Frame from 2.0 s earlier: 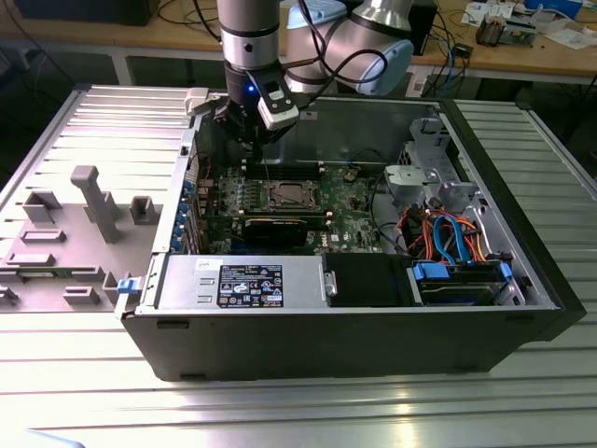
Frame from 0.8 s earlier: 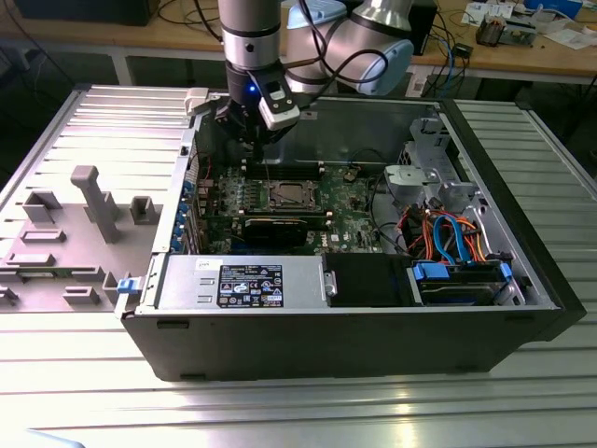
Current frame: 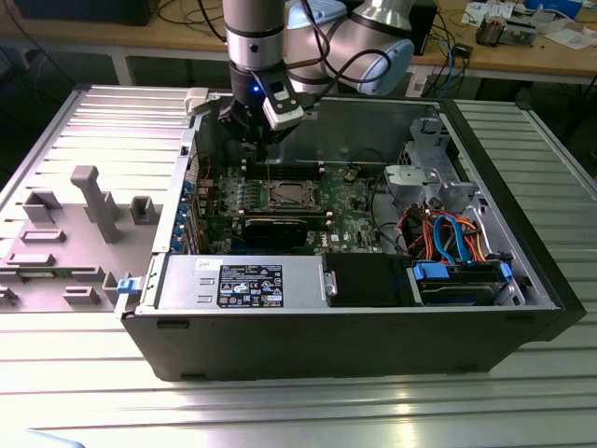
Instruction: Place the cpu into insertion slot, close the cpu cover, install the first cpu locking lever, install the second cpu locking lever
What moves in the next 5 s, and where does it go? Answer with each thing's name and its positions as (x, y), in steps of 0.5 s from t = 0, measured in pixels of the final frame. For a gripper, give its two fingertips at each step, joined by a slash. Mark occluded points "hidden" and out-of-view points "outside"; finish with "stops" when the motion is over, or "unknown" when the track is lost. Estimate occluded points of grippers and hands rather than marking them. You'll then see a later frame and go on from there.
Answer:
metal CPU locking lever: (268, 164) (269, 164) (270, 164) (271, 165) (277, 166) (282, 168) (285, 170) stops

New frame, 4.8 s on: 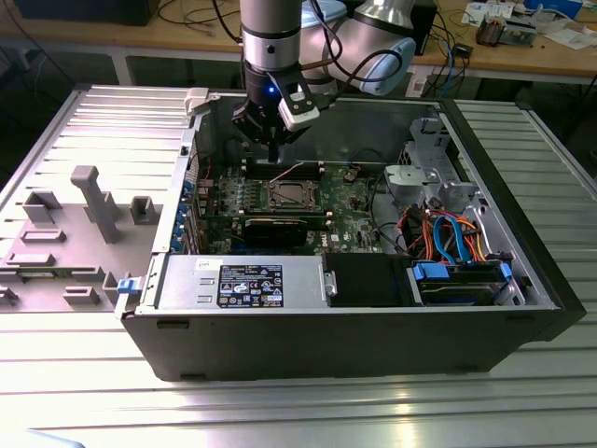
gripper: (274, 159)/(274, 159) (274, 159)/(274, 159) (274, 154)/(274, 154) (275, 155)/(274, 155) (277, 159)/(277, 159) (280, 161)/(280, 161) (282, 162)/(282, 162) (286, 164)/(285, 164) (288, 165)/(288, 165) (289, 168)/(289, 168) (291, 169)/(291, 169)

